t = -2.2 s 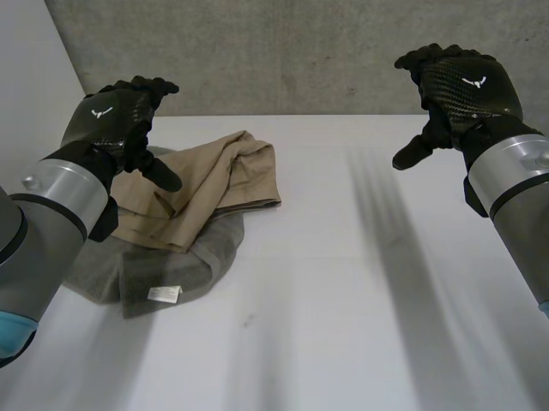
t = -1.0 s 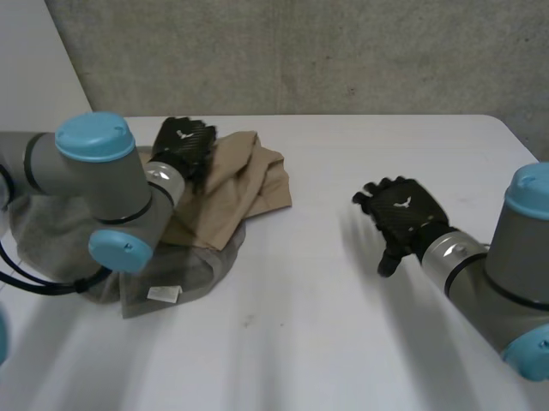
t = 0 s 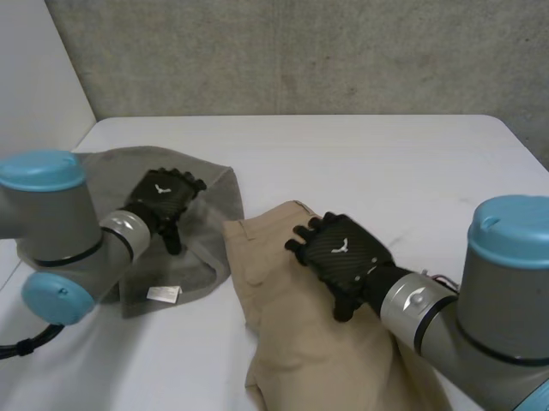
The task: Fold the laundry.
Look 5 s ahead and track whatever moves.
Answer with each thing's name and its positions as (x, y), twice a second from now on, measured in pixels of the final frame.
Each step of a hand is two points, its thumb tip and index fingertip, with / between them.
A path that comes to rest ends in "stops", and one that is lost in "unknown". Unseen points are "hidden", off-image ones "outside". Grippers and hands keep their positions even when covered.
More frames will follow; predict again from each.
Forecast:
khaki shorts: (326, 319) (331, 318) (338, 315) (338, 315) (338, 315) (338, 315) (268, 272) (253, 241) (276, 244) stops
grey towel: (133, 226) (133, 226) (124, 221) (77, 211) (70, 210) stops
left black robot hand: (175, 250)/(202, 186) (201, 258)/(221, 214) (170, 224)/(186, 184) (25, 146)/(29, 104) (196, 249)/(226, 182) (235, 279)/(270, 224) (194, 200)/(205, 149) (270, 204)/(305, 143) (247, 235)/(288, 166) (169, 257)/(196, 189) (178, 286)/(200, 219)
right black robot hand: (342, 317)/(289, 246) (350, 320)/(305, 273) (397, 276)/(365, 229) (392, 277)/(361, 225) (413, 288)/(377, 215) (402, 292)/(368, 218) (407, 285)/(375, 211) (425, 266)/(401, 192) (419, 272)/(393, 199) (391, 302)/(361, 236) (387, 297)/(361, 247)

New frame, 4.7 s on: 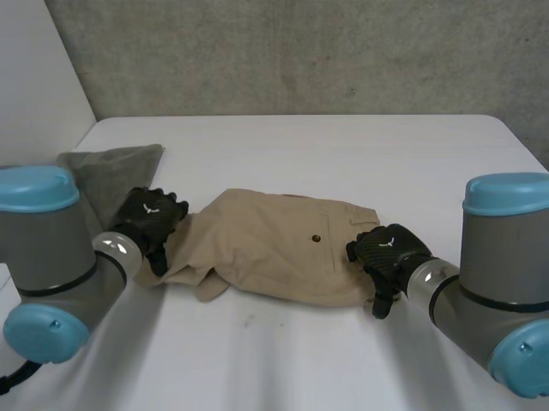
khaki shorts: (276, 247) (279, 248) (283, 242) (290, 234) (307, 204) (292, 207) (268, 116) (310, 220) (371, 243) (341, 244) (330, 248)
left black robot hand: (160, 272)/(184, 208) (190, 295)/(210, 226) (198, 312)/(213, 242) (204, 299)/(212, 243) (178, 200)/(184, 158) (183, 188)/(202, 156) (184, 159)/(201, 124) (169, 240)/(196, 179) (163, 234)/(188, 163) (198, 215)/(219, 140) (234, 225)/(255, 149)
right black robot hand: (379, 314)/(351, 254) (393, 285)/(367, 241) (400, 251)/(376, 208) (409, 225)/(386, 183) (448, 174)/(426, 131) (428, 168)/(409, 133) (418, 144)/(401, 105) (450, 255)/(428, 217) (516, 252)/(489, 209) (375, 259)/(331, 205) (333, 259)/(288, 199)

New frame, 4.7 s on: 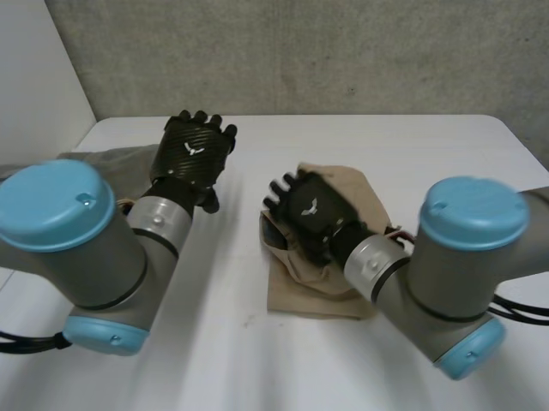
khaki shorts: (329, 245) (330, 250) (330, 254) (330, 256) (330, 256) (330, 256) (327, 256) (320, 255) (317, 249) (355, 207) (480, 183)
left black robot hand: (212, 208)/(232, 130) (248, 236)/(270, 161) (284, 263)/(309, 192) (292, 280)/(315, 211) (274, 281)/(293, 211) (235, 248)/(250, 165) (217, 231)/(231, 141) (229, 240)/(247, 150) (229, 244)/(246, 157) (214, 252)/(229, 173) (209, 250)/(222, 171)
right black robot hand: (319, 261)/(268, 204) (342, 258)/(302, 196) (365, 255)/(336, 189) (374, 263)/(350, 196) (379, 279)/(356, 214) (399, 297)/(384, 229) (402, 306)/(392, 238) (380, 300)/(372, 239) (365, 262)/(354, 220) (407, 193)/(390, 159) outside

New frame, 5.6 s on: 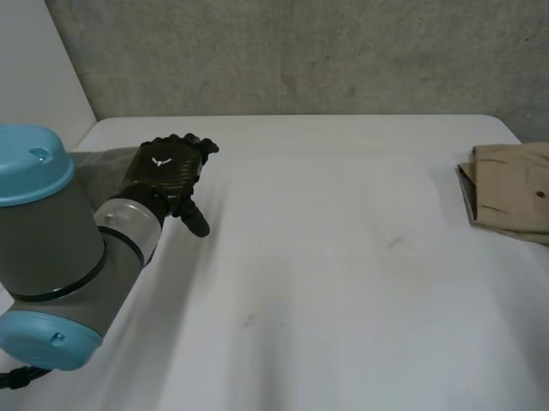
grey towel: (70, 210) (70, 210) (70, 210) (70, 210) (70, 210) (70, 210) (72, 209) (86, 173) (143, 189) (208, 219) (274, 249)
left black robot hand: (203, 232)/(215, 149) (190, 223)/(201, 134) (147, 200)/(148, 108) (132, 186)/(138, 111) (118, 171)/(128, 114) (82, 210)/(101, 150) (75, 230)/(97, 183) (116, 156)/(130, 112) (139, 176)/(155, 124) (155, 225)/(176, 163) (172, 274)/(197, 202)
right black robot hand: outside outside (393, 187)/(372, 112) (380, 212)/(358, 136) (366, 237)/(344, 160) (376, 239)/(354, 161) (380, 243)/(358, 164) (392, 223)/(373, 144) (376, 244)/(353, 173) (353, 276)/(321, 217) (331, 309)/(290, 262)

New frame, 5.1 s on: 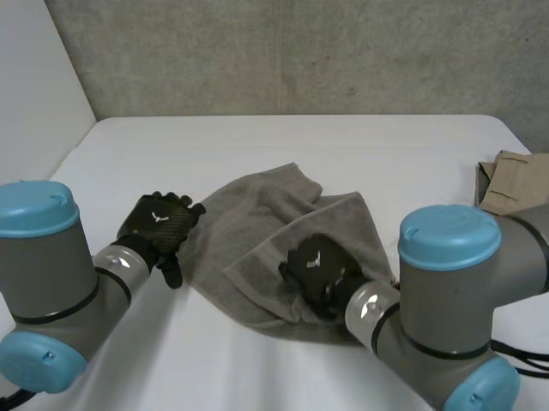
grey towel: (287, 255) (301, 240) (315, 226) (316, 223) (315, 224) (313, 214) (305, 227) (299, 236) (296, 238) (296, 239) (290, 204)
left black robot hand: (175, 283)/(202, 210) (191, 283)/(216, 219) (208, 282)/(231, 228) (204, 274)/(224, 223) (191, 262)/(208, 223) (154, 201)/(166, 161) (146, 186)/(157, 146) (142, 178)/(153, 138) (142, 180)/(154, 141) (137, 189)/(149, 149) (142, 210)/(156, 170)
right black robot hand: (326, 315)/(284, 271) (394, 262)/(369, 222) (462, 208)/(454, 173) (474, 199)/(468, 164) (469, 200)/(463, 166) (477, 206)/(469, 172) (454, 270)/(424, 209) (411, 300)/(371, 227) (352, 278)/(321, 223) (356, 256)/(335, 233) (401, 241)/(370, 218)

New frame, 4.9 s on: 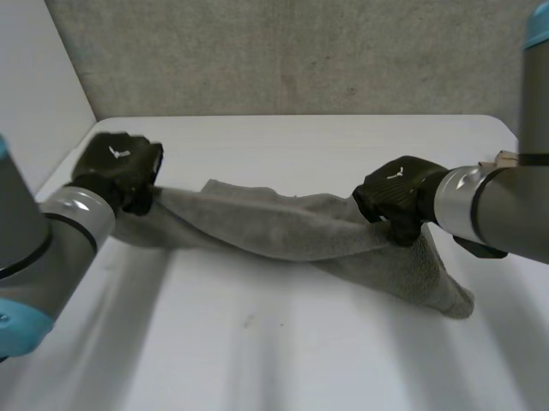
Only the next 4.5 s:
grey towel: (296, 238) (264, 70) (285, 229) (283, 232) (282, 234) (284, 232) (273, 241) (265, 176) (267, 110) (276, 227)
left black robot hand: (142, 210)/(156, 170) outside (148, 253)/(165, 209) (139, 255)/(157, 211) (131, 258)/(149, 213) (119, 255)/(137, 209) (105, 227)/(123, 183) (97, 206)/(115, 164) outside (117, 297)/(145, 253)
right black robot hand: (401, 241)/(370, 218) outside (385, 320)/(347, 280) (384, 300)/(344, 264) (383, 280)/(341, 249) (407, 252)/(368, 224) (454, 226)/(418, 194) (483, 212)/(448, 176) outside (462, 262)/(422, 224)

